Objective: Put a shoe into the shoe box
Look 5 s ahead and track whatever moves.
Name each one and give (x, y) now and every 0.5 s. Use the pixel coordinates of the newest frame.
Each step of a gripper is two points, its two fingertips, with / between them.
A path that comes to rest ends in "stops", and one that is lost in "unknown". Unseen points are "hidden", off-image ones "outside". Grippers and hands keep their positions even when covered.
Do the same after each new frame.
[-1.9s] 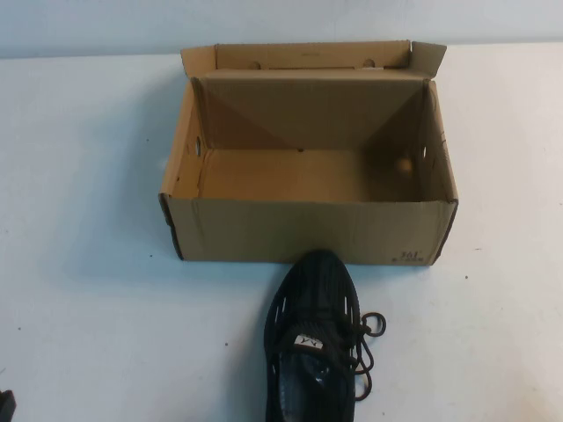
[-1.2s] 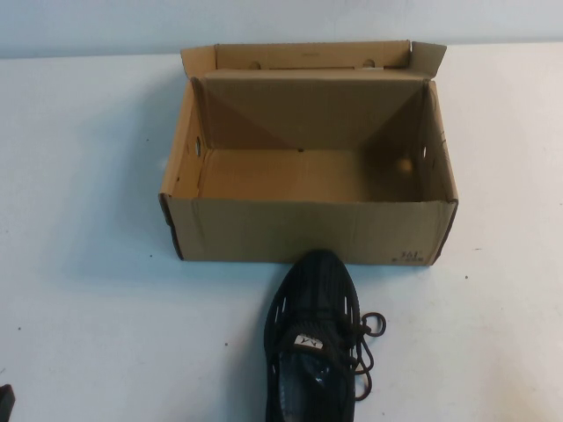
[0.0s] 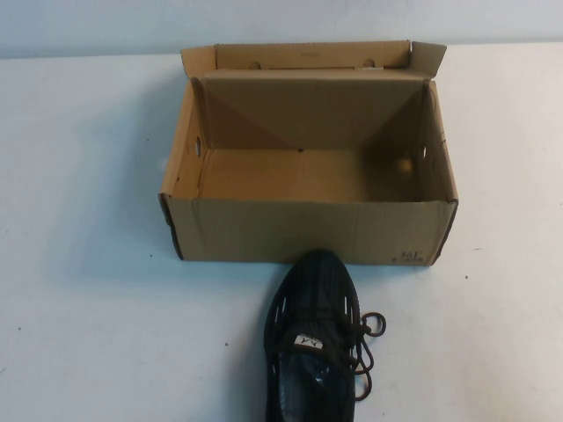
black lace-up shoe: (312, 348) (312, 348) (312, 348) (312, 348) (312, 348) (312, 348) (312, 348) (312, 348) (300, 346) (236, 312) (199, 259)
brown cardboard shoe box: (310, 156) (310, 156) (310, 156) (310, 156) (310, 156) (310, 156) (310, 156) (310, 156) (311, 150) (314, 141) (314, 141)
robot's right gripper: outside outside outside outside (459, 199)/(459, 199) (339, 339)/(347, 295) (318, 342)/(327, 300) (302, 366)/(309, 330) (312, 331)/(315, 324) (225, 248)/(226, 247) (214, 172)/(216, 172)

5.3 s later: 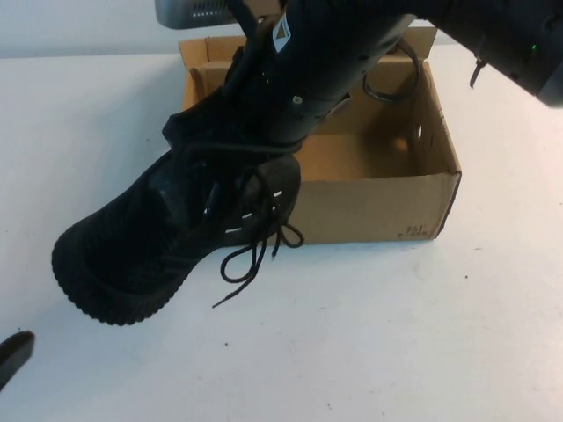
black lace-up shoe: (176, 227) (183, 243) (180, 244) (176, 231) (182, 236) (181, 242) (163, 244) (164, 203) (214, 92) (252, 70) (274, 74)
robot's left gripper: outside/(9, 336) (15, 227)/(69, 293) (78, 211)/(121, 265) (88, 205)/(124, 269) (128, 221)/(154, 267) (143, 238)/(145, 242) (118, 239)/(120, 242) (81, 219)/(83, 222) (126, 76)/(128, 79) (198, 31)/(199, 34) (233, 59)/(234, 61)
robot's right gripper: (218, 168)/(220, 167) (214, 199)/(215, 198) (209, 203)/(211, 202) (214, 186)/(215, 186) (212, 187)/(214, 187) (215, 185)/(217, 184) (175, 159)/(219, 153) (268, 92)/(300, 77) (352, 53)/(353, 52) (392, 111)/(392, 110) (423, 138)/(423, 138)

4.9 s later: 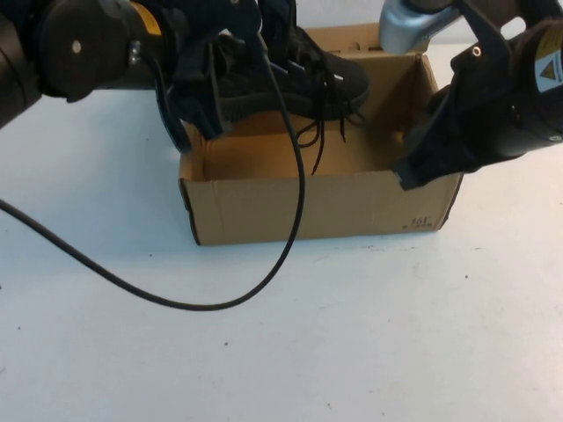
black lace-up shoe: (266, 75) (305, 69) (327, 65) (329, 86) (331, 94) (330, 94) (318, 124) (308, 143) (308, 143) (308, 149) (309, 159)
brown cardboard shoe box: (318, 137) (318, 137) (324, 134) (333, 132) (338, 131) (338, 131) (336, 131) (335, 132) (335, 132) (335, 137) (334, 146)
robot's left gripper: (227, 52)/(228, 54) (263, 43)/(264, 45) (283, 53)/(284, 55) (291, 84)/(292, 86) (290, 60)/(290, 61) (296, 68)/(297, 70) (289, 74)/(294, 82) (283, 45)/(301, 70) (256, 135)/(256, 135) (247, 168)/(247, 168) (238, 186)/(238, 186)
robot's right gripper: (414, 145)/(414, 144) (452, 138)/(452, 138) outside outside outside outside outside outside (439, 97)/(439, 97) (418, 168)/(418, 168) (394, 199)/(395, 199)

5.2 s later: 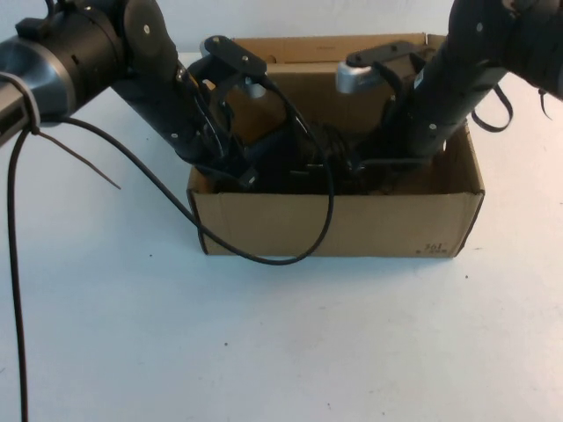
black lace-up shoe: (310, 163) (310, 164) (310, 164) (314, 158) (318, 152) (321, 148) (321, 148) (321, 148) (317, 146) (311, 142) (304, 138)
brown cardboard shoe box: (334, 149) (334, 149) (334, 149) (338, 144) (341, 139) (344, 134) (344, 134) (344, 134) (341, 134) (335, 132) (329, 130)
robot's left gripper: (241, 174)/(241, 175) (204, 80)/(204, 80) (178, 72)/(178, 72) (178, 77)/(178, 77) (178, 79)/(178, 79) (191, 91)/(191, 91) (189, 98)/(189, 98) (188, 101)/(188, 101) stops
robot's right gripper: (370, 182)/(370, 182) (279, 107)/(303, 100) (282, 135)/(305, 124) (294, 125)/(296, 124) (318, 98)/(319, 98) (295, 96)/(307, 85) (309, 127)/(312, 111) (302, 147)/(301, 131) (304, 167)/(303, 152) (289, 165)/(289, 163) (279, 134)/(280, 132)

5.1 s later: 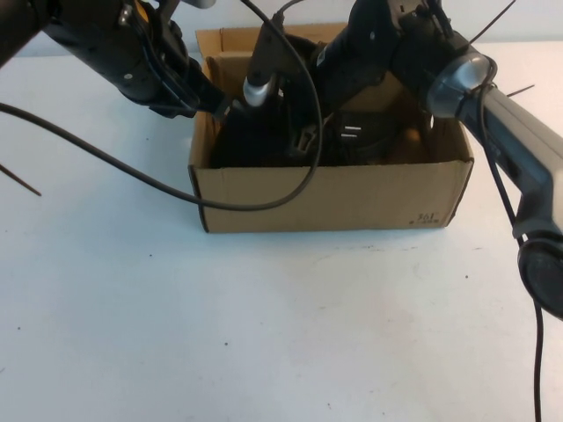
black lace-up shoe: (303, 137) (307, 135) (310, 134) (309, 135) (313, 133) (327, 128) (341, 122) (343, 126) (345, 130) stops
brown cardboard shoe box: (328, 130) (330, 126) (331, 124) (330, 124) (335, 124) (348, 121) (361, 119) (362, 121) stops
robot's left gripper: (192, 104)/(192, 104) (192, 106)/(192, 106) (234, 128)/(235, 128) (248, 163)/(248, 163) (248, 153)/(248, 153) (255, 118)/(255, 118) (268, 138)/(268, 138) (273, 148)/(273, 148) (273, 150)/(273, 150) (273, 152)/(273, 152) (268, 152)/(268, 152)
robot's right gripper: (277, 127)/(277, 125) (277, 129)/(278, 127) (277, 137)/(278, 136) (275, 137)/(276, 136) (275, 136)/(276, 135) (287, 122)/(288, 120) (311, 94)/(312, 93) (325, 87)/(326, 86) (327, 120)/(333, 114) (369, 95)/(369, 94) (365, 139)/(365, 139)

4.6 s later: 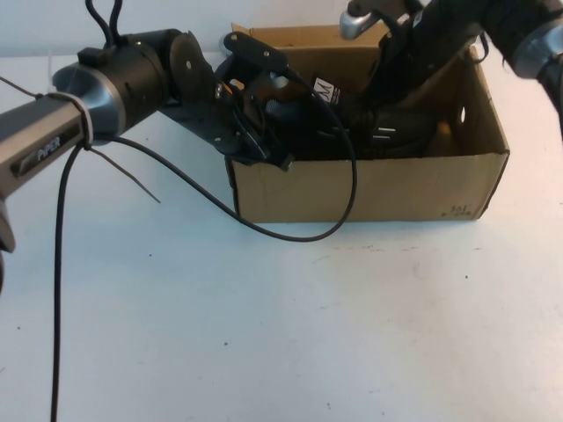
black lace-up shoe: (345, 131) (340, 131) (335, 131) (330, 131) (305, 138) (307, 133) (314, 132) stops
brown cardboard shoe box: (363, 124) (359, 124) (355, 123) (351, 123) (325, 131) (328, 127) (335, 126) stops
robot's left gripper: (273, 152)/(273, 152) (268, 152)/(268, 152) (268, 153)/(268, 153) (227, 59)/(227, 59) outside outside outside outside (51, 171)/(51, 171) (51, 170)/(51, 170) (55, 190)/(55, 190)
robot's right gripper: (367, 106)/(367, 106) (373, 141)/(373, 141) (383, 132)/(383, 132) outside outside outside outside outside outside outside outside

